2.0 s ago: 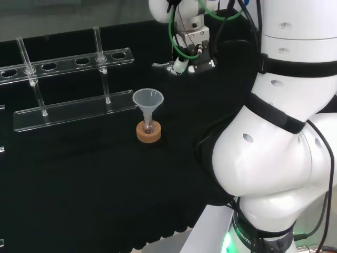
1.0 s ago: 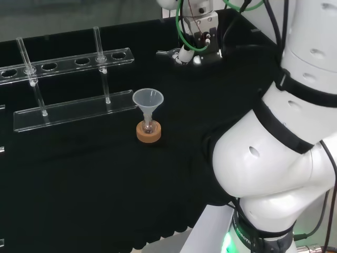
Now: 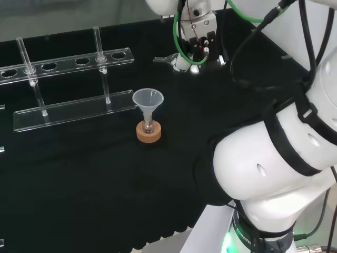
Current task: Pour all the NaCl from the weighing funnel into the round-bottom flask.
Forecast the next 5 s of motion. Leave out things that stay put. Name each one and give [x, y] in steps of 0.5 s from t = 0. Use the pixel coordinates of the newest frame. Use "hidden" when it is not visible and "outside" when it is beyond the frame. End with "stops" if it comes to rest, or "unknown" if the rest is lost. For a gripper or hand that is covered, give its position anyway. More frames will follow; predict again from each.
glass weighing funnel: [172, 61] [170, 70] [171, 81] [169, 85] [168, 86] [168, 86] [166, 87] [164, 88] stops
robot's hand: [184, 69] [182, 78] [184, 87] [182, 90] [182, 91] [183, 89] [179, 89] stops

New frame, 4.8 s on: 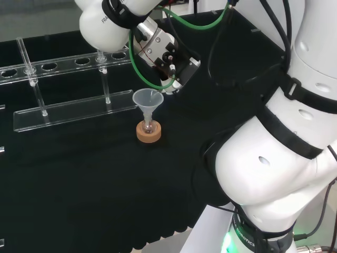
glass weighing funnel: [163, 89] [161, 89] [160, 91] [157, 81] [159, 79] [164, 89] [160, 91] hidden hidden hidden hidden
robot's hand: [178, 89] [177, 88] [176, 87] [172, 80] [173, 74] [182, 84] [173, 85] [172, 84] [171, 83] [170, 82] [170, 79]

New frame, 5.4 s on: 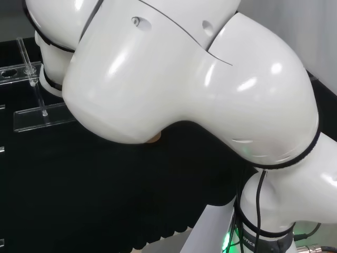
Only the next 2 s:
robot's hand: [169, 79] [170, 79] [173, 76] [177, 74] [178, 73]

